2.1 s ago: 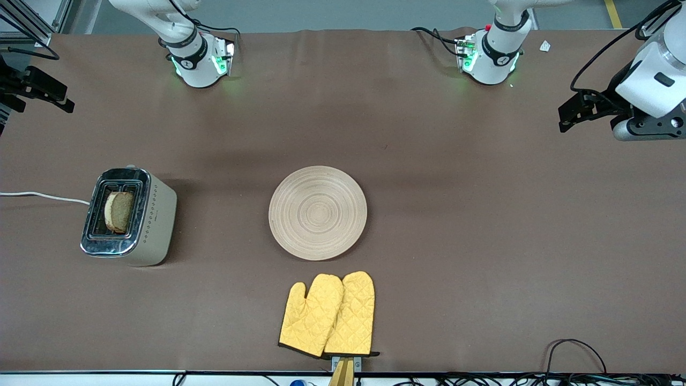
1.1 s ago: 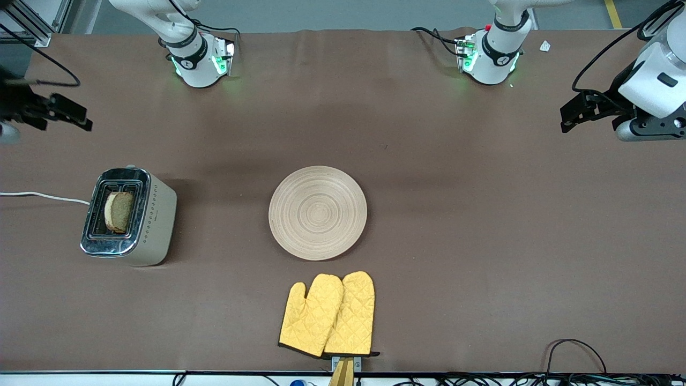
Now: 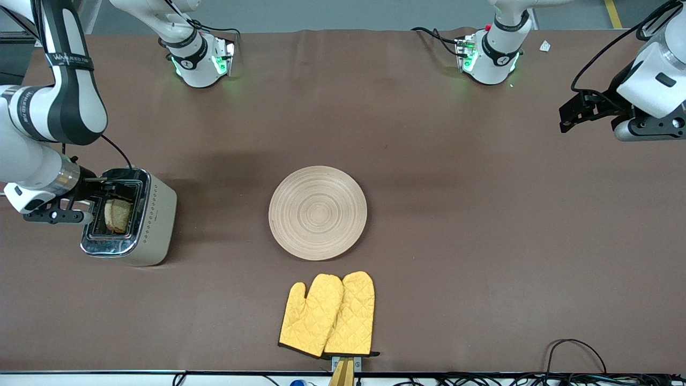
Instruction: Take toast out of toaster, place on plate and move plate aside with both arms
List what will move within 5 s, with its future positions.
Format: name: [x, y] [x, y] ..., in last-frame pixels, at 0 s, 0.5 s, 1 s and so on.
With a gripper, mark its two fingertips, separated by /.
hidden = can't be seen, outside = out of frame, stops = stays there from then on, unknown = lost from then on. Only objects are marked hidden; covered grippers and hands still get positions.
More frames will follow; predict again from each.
slice of toast: [121, 212] [121, 212] [121, 212] [119, 209] [131, 197] [189, 189] [277, 197] [306, 200] [316, 206] [311, 209] [296, 208]
robot's right gripper: [97, 199]/[130, 200] [102, 204]/[128, 204] [109, 207]/[115, 207] [109, 205]/[112, 205] [101, 186]/[104, 186] [180, 171]/[183, 171] [271, 194]/[273, 194] [293, 191]/[296, 191] [311, 199]/[313, 199] [294, 212]/[295, 212] [277, 208]/[280, 207]

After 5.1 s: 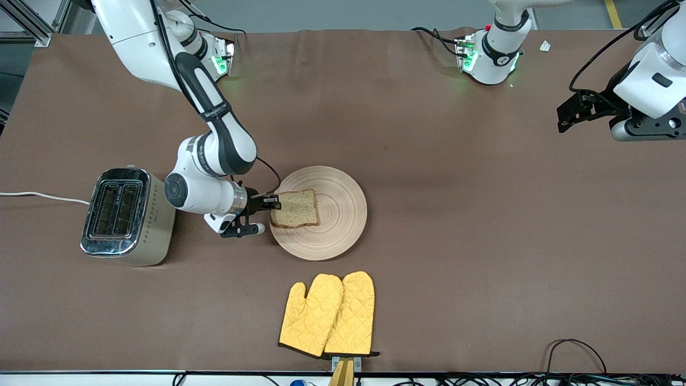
robot's left gripper: [561, 129]/[608, 128] [557, 128]/[603, 127] [537, 132]/[578, 134] [473, 184]/[500, 188] [433, 211]/[453, 218] [391, 217]/[405, 225] [374, 219]/[382, 227] [365, 221]/[372, 227] [362, 220]/[368, 225] [354, 216]/[360, 220] [354, 215]/[357, 217]
robot's right gripper: [275, 207]/[279, 206] [259, 205]/[280, 202] [212, 194]/[239, 192] [115, 163]/[148, 163] [40, 131]/[82, 132] [8, 122]/[52, 122] [17, 124]/[64, 122] stops

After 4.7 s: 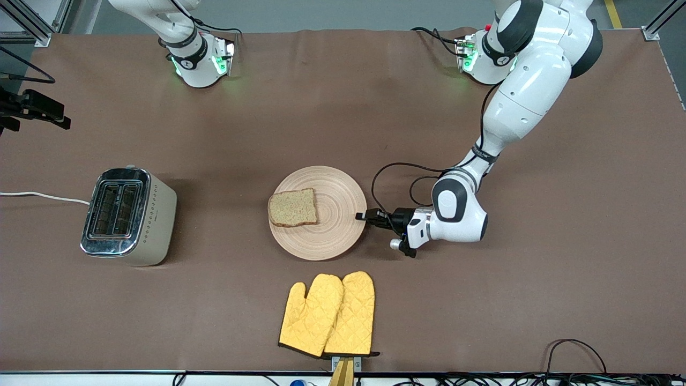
slice of toast: [294, 208] [294, 208] [301, 217] [320, 229] [380, 239] [444, 246] [480, 248] stops
round wooden plate: [317, 212] [317, 212] [326, 222] [347, 235] [409, 243] [472, 248] [506, 247] stops
robot's left gripper: [355, 216]/[358, 218] [354, 215]/[357, 217] [356, 219]/[357, 220] [389, 237]/[391, 238] [451, 243]/[452, 244] [519, 245]/[519, 245] [550, 240]/[550, 240] [546, 237]/[546, 238] [555, 236]/[558, 240] [585, 241]/[598, 247] [595, 245]/[621, 247]

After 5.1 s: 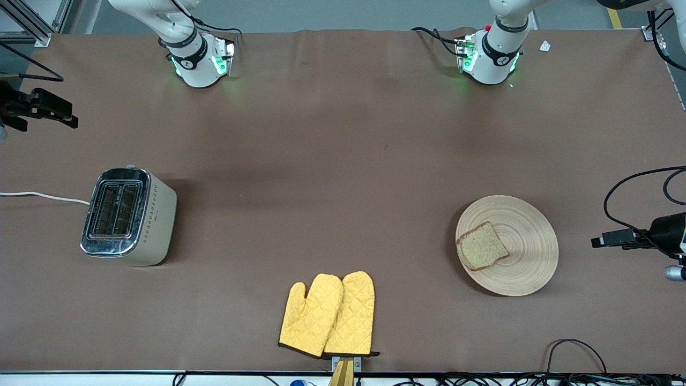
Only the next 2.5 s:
robot's left gripper: [593, 244]/[620, 246] [556, 229]/[589, 227] [558, 189]/[598, 188] [581, 158]/[626, 155] [585, 155]/[630, 151] [585, 118]/[633, 114]

